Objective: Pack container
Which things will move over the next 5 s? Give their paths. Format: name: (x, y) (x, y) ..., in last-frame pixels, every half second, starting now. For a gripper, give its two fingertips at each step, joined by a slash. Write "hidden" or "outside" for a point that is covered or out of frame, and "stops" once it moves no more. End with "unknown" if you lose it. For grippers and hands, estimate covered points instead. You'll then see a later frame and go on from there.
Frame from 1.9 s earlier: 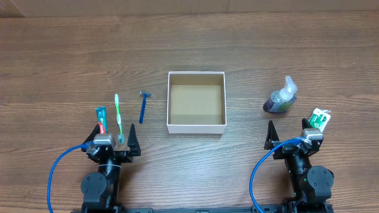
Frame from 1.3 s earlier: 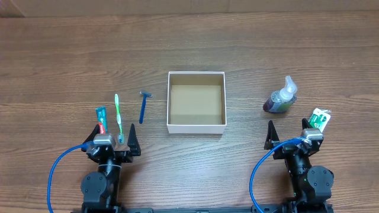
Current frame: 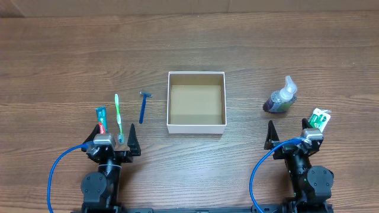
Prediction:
clear pump soap bottle: (281, 98) (281, 98) (281, 98) (281, 98) (281, 98) (281, 98) (281, 98) (281, 98) (282, 98) (276, 96) (249, 88)
robot's left gripper: (101, 126)/(132, 125) (101, 126)/(132, 125) (100, 130)/(130, 127) (88, 121)/(123, 115) (91, 121)/(126, 113) stops
robot's right gripper: (270, 122)/(302, 120) (271, 121)/(302, 120) (272, 122)/(302, 122) (277, 90)/(310, 96) (289, 80)/(322, 88) (281, 84)/(312, 88) (276, 88)/(304, 91) (282, 89)/(298, 91) (285, 89)/(294, 90) (284, 89)/(294, 90) (278, 74)/(288, 75)

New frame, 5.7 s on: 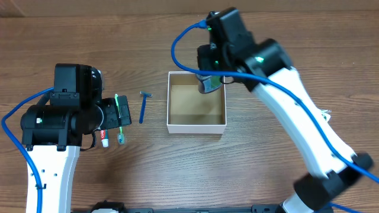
clear pump soap bottle: (210, 78) (198, 77) (187, 78) (185, 83) (186, 87) (188, 88) stops
robot's right gripper: (202, 58)/(211, 56) (186, 65)/(194, 64) (180, 59)/(189, 58) (177, 63)/(185, 62) (177, 67)/(189, 66) (180, 66)/(195, 65) (297, 47)/(325, 70) (321, 101)/(342, 126) (313, 109)/(332, 131) (309, 110)/(329, 130) (307, 114)/(325, 130)

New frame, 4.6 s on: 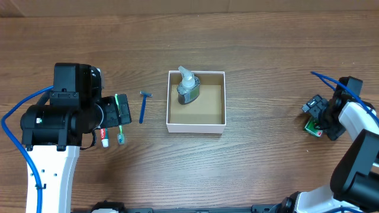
green and white soap packet: (317, 122) (316, 123) (314, 124) (288, 82) (241, 79) (213, 92) (205, 101) (197, 111) stops
robot's left gripper: (92, 116)/(127, 109) (92, 116)/(127, 109) (92, 117)/(127, 109) (92, 117)/(127, 109) (92, 116)/(127, 109) (92, 116)/(127, 109) (92, 116)/(127, 109) (93, 110)/(127, 102) (117, 109)/(146, 105) (129, 120)/(155, 118) (133, 116)/(151, 115)
robot's right gripper: (308, 111)/(328, 131) (309, 116)/(323, 129) (310, 120)/(319, 128) (301, 68)/(314, 75) (219, 80)/(232, 79) (209, 86)/(222, 84) (211, 85)/(228, 83) (295, 61)/(320, 73) (293, 74)/(317, 87) stops

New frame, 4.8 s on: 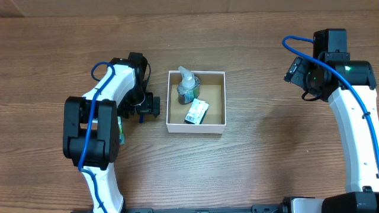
blue razor: (143, 106) (143, 107) (141, 109) (144, 87) hidden hidden hidden hidden hidden hidden hidden
robot's left gripper: (129, 117)/(155, 116) (139, 112)/(145, 112) (142, 110)/(143, 110) (140, 86)/(141, 86) (189, 99)/(190, 99) (185, 105)/(193, 114) (140, 81)/(172, 88) (95, 112)/(123, 97) (108, 123)/(133, 111) (115, 121)/(134, 112) (124, 119)/(128, 117)
robot's right gripper: (293, 75)/(318, 88) (293, 75)/(318, 88) (293, 75)/(318, 88) (292, 76)/(318, 88) (308, 76)/(331, 93) stops

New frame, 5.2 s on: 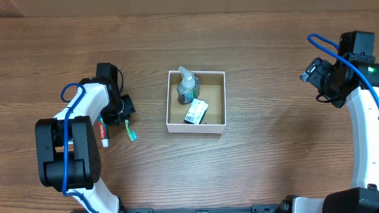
green toothbrush: (126, 118) (135, 106) (153, 92) hidden (191, 102) stops
Colgate toothpaste tube: (102, 126) (102, 126) hidden (102, 126) (102, 126) (102, 126) (102, 126) (104, 126) (107, 125) (108, 88) (183, 98)
robot's left gripper: (125, 119)/(127, 118) (126, 96)/(127, 96) (189, 96)/(189, 96) (190, 96)/(199, 104) (150, 82)/(178, 93) (68, 121)/(95, 99) (92, 132)/(117, 117) (103, 130)/(115, 123) (108, 129)/(109, 128) (111, 87)/(111, 87) (194, 86)/(195, 86)

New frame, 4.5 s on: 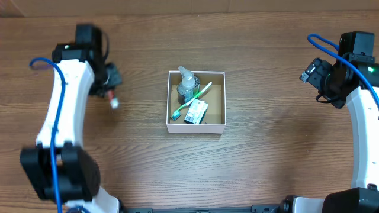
Colgate toothpaste tube: (108, 88) (183, 98) (212, 103) (212, 105) stops
robot's left gripper: (111, 87)/(111, 87) (194, 86)/(195, 86) (197, 101)/(203, 106) (146, 66)/(168, 71) (81, 73)/(112, 57) (78, 86)/(114, 75) (84, 147)/(118, 136) (88, 161)/(120, 150) stops
robot's right gripper: (306, 77)/(329, 94) (306, 77)/(330, 94) (306, 77)/(329, 94) (295, 72)/(319, 86) (259, 59)/(291, 64) (287, 66)/(321, 76) (283, 115)/(314, 124) (282, 117)/(313, 126) (283, 121)/(316, 127) (283, 116)/(315, 117) (272, 119)/(303, 118)

